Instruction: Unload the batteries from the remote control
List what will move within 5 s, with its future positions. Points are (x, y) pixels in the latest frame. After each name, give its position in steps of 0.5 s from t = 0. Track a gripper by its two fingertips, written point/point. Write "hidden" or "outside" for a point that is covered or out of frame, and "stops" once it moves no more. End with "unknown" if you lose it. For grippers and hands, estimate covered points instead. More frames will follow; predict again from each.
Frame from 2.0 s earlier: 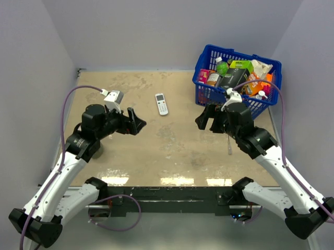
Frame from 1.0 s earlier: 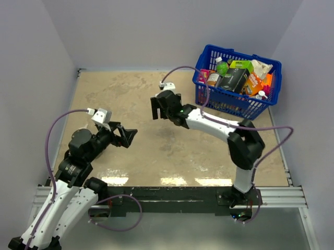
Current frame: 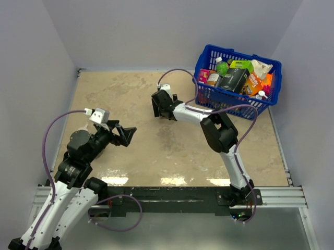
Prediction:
white remote control: hidden hidden (171, 129) (176, 137) (172, 132) (168, 135) (166, 138) (165, 141) (162, 146) (157, 147) (153, 147)
robot's left gripper: (119, 121)/(135, 127) (119, 120)/(136, 127) (119, 120)/(135, 126) (120, 118)/(136, 121) (135, 119)/(148, 120) (145, 121)/(156, 120) (152, 128)/(161, 126) (158, 132)/(160, 131) (154, 137)/(156, 136) (148, 137)/(150, 136) (146, 139)/(148, 138)
robot's right gripper: (159, 112)/(173, 109) (159, 112)/(167, 111) (169, 128)/(177, 126) (178, 149)/(185, 147) (174, 145)/(180, 143) (172, 148)/(177, 145) (170, 151)/(174, 147) (168, 153)/(173, 149) (167, 146)/(178, 141) (153, 160)/(164, 152) (157, 157)/(163, 153)

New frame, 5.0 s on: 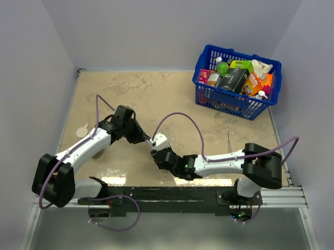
white remote control: (153, 147) (153, 148) (154, 151) (163, 152) (168, 150) stops
robot's left gripper: (146, 139)/(148, 138) (146, 140)/(148, 138) (143, 145)/(152, 139) (140, 142)/(150, 138) (140, 141)/(150, 139) (141, 141)/(151, 138) (143, 135)/(153, 134) (145, 132)/(155, 132) (144, 133)/(154, 134) (137, 137)/(146, 136) (137, 138)/(146, 138)
robot's right gripper: (157, 157)/(163, 153) (158, 157)/(162, 155) (159, 162)/(162, 160) (166, 161)/(169, 160) (170, 161)/(177, 161) (173, 160)/(180, 160) (173, 156)/(180, 155) (164, 160)/(174, 158) (161, 158)/(170, 155) (161, 156)/(170, 147) (160, 159)/(167, 149)

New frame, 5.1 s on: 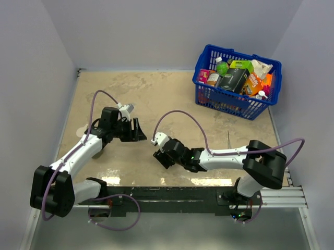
robot's right gripper: (160, 159)/(168, 150) (161, 158)/(167, 150) (161, 158)/(167, 150) (161, 158)/(167, 150) (161, 158)/(167, 151) (162, 157)/(167, 151) (164, 154)/(169, 148) (164, 153)/(170, 147) (169, 155)/(176, 150) (165, 160)/(173, 152) (161, 157)/(168, 149)

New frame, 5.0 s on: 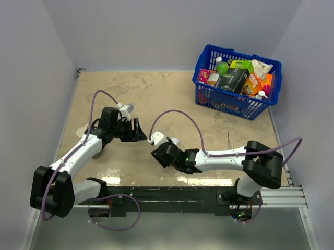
robot's right gripper: (161, 157)/(168, 149) (162, 157)/(168, 150) (163, 156)/(169, 149) (169, 153)/(175, 147) (165, 155)/(173, 148) (169, 158)/(176, 150) (168, 159)/(175, 151) (168, 160)/(174, 152) (169, 156)/(174, 150) (172, 149)/(178, 143) (166, 157)/(177, 149)

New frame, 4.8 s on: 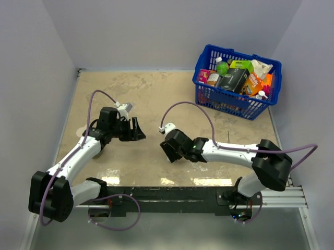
robot's left gripper: (136, 136)/(145, 136) (136, 136)/(145, 136) (136, 136)/(145, 136) (136, 136)/(145, 136) (135, 136)/(145, 136) (126, 128)/(137, 127) (118, 127)/(130, 125) stops
robot's right gripper: (169, 155)/(178, 148) (163, 158)/(175, 153) (162, 157)/(174, 153) (160, 156)/(172, 153) (161, 153)/(174, 147) (164, 154)/(171, 141) (165, 158)/(170, 146) (167, 155)/(171, 144) stops

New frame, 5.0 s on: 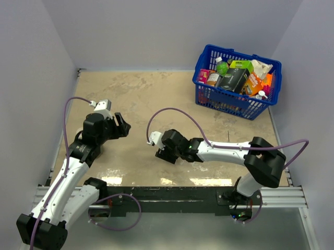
robot's right gripper: (167, 156)/(172, 143) (168, 155)/(173, 142) (168, 156)/(173, 143) (166, 156)/(171, 143) (167, 158)/(171, 145) (167, 158)/(171, 145) (167, 157)/(171, 145) (168, 155)/(172, 144) (168, 155)/(172, 144) (170, 151)/(174, 140) (171, 148)/(175, 137)

